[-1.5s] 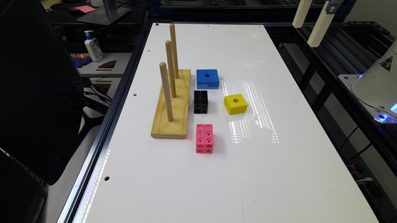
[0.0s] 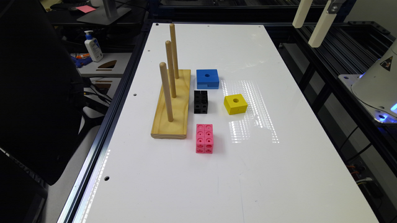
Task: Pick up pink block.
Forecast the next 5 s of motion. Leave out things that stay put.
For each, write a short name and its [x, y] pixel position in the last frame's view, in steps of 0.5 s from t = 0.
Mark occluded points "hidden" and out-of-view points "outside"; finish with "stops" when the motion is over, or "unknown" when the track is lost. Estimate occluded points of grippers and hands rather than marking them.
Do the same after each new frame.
gripper: [305, 27] [305, 31] [295, 37] [283, 44] [276, 48] [267, 53] [250, 61] [247, 61] [241, 58] [231, 63] [222, 83]

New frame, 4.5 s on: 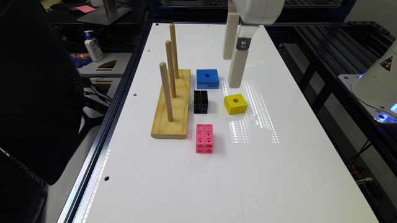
gripper: [231, 63] [222, 83] [217, 100] [214, 116] [207, 115] [206, 122] [201, 135] [201, 139] [204, 142] [204, 142] [203, 138]

